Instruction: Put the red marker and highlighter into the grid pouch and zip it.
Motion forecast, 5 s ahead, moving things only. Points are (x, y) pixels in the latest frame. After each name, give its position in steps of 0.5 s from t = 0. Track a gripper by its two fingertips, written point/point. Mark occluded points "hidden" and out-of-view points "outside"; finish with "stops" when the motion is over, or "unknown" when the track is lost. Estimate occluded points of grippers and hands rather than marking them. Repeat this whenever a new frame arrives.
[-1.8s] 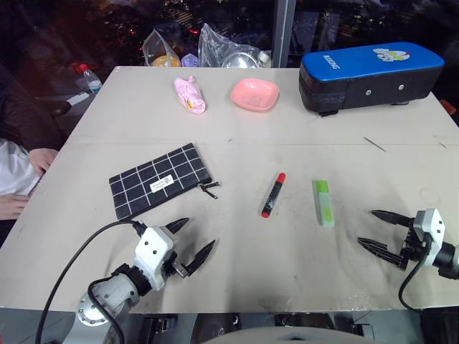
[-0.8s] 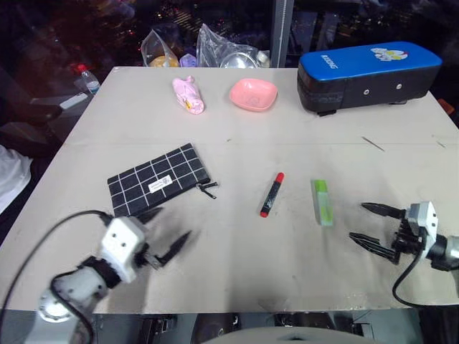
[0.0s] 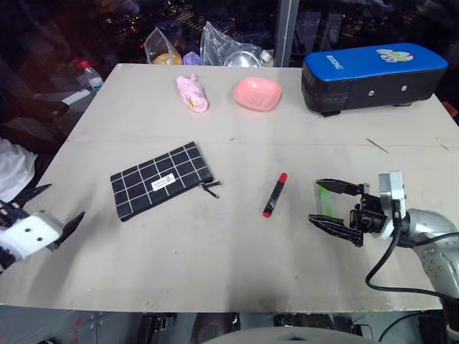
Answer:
black grid zipper pouch: (161, 181) (166, 180) (173, 177) (186, 168) (196, 158) (200, 155) (201, 156) (203, 158) (206, 149) (229, 149) (246, 158)
left gripper: (52, 184)/(85, 211) (93, 180)/(115, 210) (132, 176)/(147, 206) (163, 168)/(177, 199) (182, 154)/(195, 184) (187, 149)/(201, 176) (199, 155)/(203, 168) (214, 160)/(213, 164) (217, 160)/(217, 163) (232, 142)/(235, 145) (240, 153)/(242, 157)
right gripper: (316, 181)/(308, 216) (317, 184)/(309, 220) (323, 183)/(314, 219) (328, 179)/(316, 213) (336, 174)/(320, 205) (340, 170)/(322, 199) (338, 171)/(320, 200) (338, 172)/(319, 201) (337, 173)/(318, 201) (330, 160)/(311, 190) (325, 151)/(305, 178)

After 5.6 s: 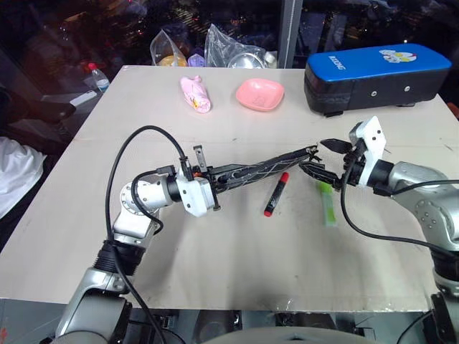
black grid zipper pouch: (265, 168) (265, 170) (263, 172) (261, 174) (263, 178) (262, 178) (263, 170) (264, 169) (265, 172) stops
red and black marker: (275, 194) (275, 194) (275, 194) (275, 194) (275, 194) (275, 194) (275, 194) (275, 194) (275, 194) (277, 196) (285, 199)
left gripper: (250, 166)/(250, 171) (248, 170)/(250, 175) (246, 175)/(250, 181) (244, 180)/(249, 186) (245, 173)/(255, 196) (249, 177)/(256, 189) (251, 174)/(253, 178) (249, 171)/(251, 176) (247, 171)/(249, 176) (246, 173)/(249, 177) (247, 176)/(250, 180)
right gripper: (320, 141)/(298, 164) (315, 146)/(299, 162) (309, 149)/(300, 159) (304, 153)/(302, 156) (302, 155)/(300, 158) (301, 156)/(298, 160) (298, 159)/(295, 163) (288, 167)/(286, 172) (281, 177)/(279, 181) (275, 180)/(273, 184) (274, 176)/(273, 180)

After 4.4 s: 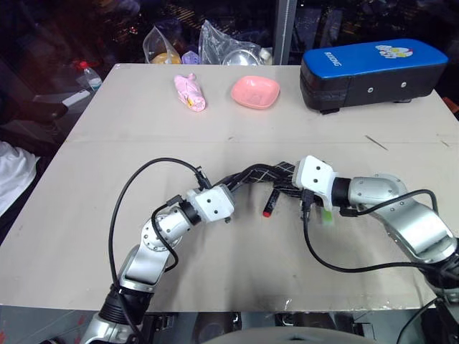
red and black marker: (275, 195) (285, 199) stops
left gripper: (246, 172)/(249, 176) (247, 176)/(250, 179) (248, 179)/(250, 183) (249, 183)/(251, 186) (250, 184)/(252, 187) (252, 183)/(253, 187) (249, 177)/(251, 181) (245, 171)/(247, 174) (244, 170)/(246, 173) (247, 172)/(249, 176) (251, 172)/(253, 176)
right gripper: (275, 181)/(273, 186) (275, 175)/(274, 179) (272, 179)/(271, 183) (269, 183)/(269, 187) (264, 188)/(265, 192) (259, 194)/(260, 199) (260, 182)/(260, 198) (279, 168)/(272, 209) (288, 163)/(285, 177) (281, 165)/(280, 170) (264, 168)/(263, 173)

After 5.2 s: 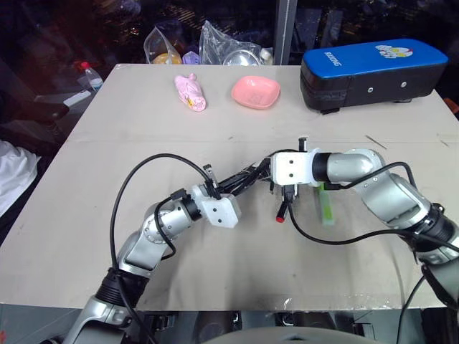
black grid zipper pouch: (259, 171) (257, 166) (259, 161) (256, 160) (255, 160) (263, 162) (262, 163) (264, 166) (263, 160) (257, 153) (252, 152)
green highlighter: (326, 203) (326, 203) (326, 203) (326, 203) (326, 203) (349, 163) (318, 153) (277, 163) hidden hidden hidden
left gripper: (252, 171)/(255, 175) (255, 171)/(257, 175) (246, 166)/(249, 169) (241, 162)/(244, 165) (240, 161)/(243, 165) (246, 163)/(248, 167) (246, 165)/(248, 168) (250, 166)/(252, 169) (245, 161)/(248, 164) (239, 155)/(242, 159) (237, 155)/(239, 159)
right gripper: (257, 169)/(257, 173) (255, 178)/(257, 183) (282, 120)/(271, 164) (333, 180)/(309, 199) (332, 215)/(310, 216) (368, 166)/(359, 178) (335, 145)/(334, 161) (293, 150)/(294, 166) (297, 123)/(291, 164) (291, 167)/(291, 205) (287, 185)/(278, 213)

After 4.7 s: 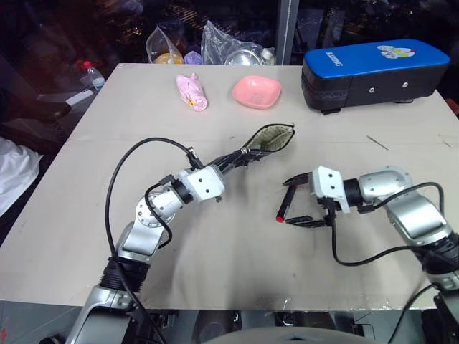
black grid zipper pouch: (252, 150) (253, 153) (253, 154) (253, 155) (255, 157) (262, 159) (269, 162) (268, 159) (267, 150) (266, 141) (273, 156)
red and black marker: (288, 199) (288, 199) hidden hidden (318, 189) (319, 160) (294, 161) hidden hidden (268, 140) hidden
left gripper: (236, 153)/(238, 157) (237, 156)/(239, 160) (237, 158)/(240, 162) (238, 160)/(240, 163) (240, 161)/(242, 165) (248, 162)/(250, 166) (258, 162)/(260, 166) (261, 159)/(263, 162) (254, 152)/(257, 156) (248, 146)/(251, 150) (257, 161)/(260, 165)
right gripper: (283, 183)/(285, 221) (290, 185)/(273, 208) (299, 195)/(274, 206) (308, 200)/(292, 204) (318, 183)/(310, 187) (312, 153)/(310, 162) (286, 155)/(287, 165) (277, 150)/(275, 176) (284, 154)/(278, 183) (291, 157)/(280, 190) (280, 163)/(263, 186)

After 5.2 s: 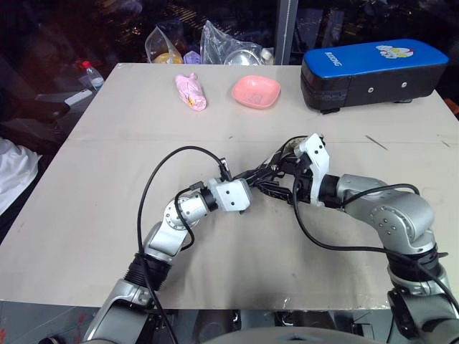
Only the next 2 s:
black grid zipper pouch: (275, 163) (275, 164) (278, 164) (280, 164) (270, 176)
left gripper: (262, 168)/(264, 172) (260, 168)/(263, 172) (261, 168)/(263, 172) (262, 168)/(264, 172) (230, 177)/(245, 200)
right gripper: (271, 165)/(253, 184) (271, 171)/(269, 175) (302, 161)/(300, 165) (332, 151)/(331, 156) (351, 171)/(337, 185)

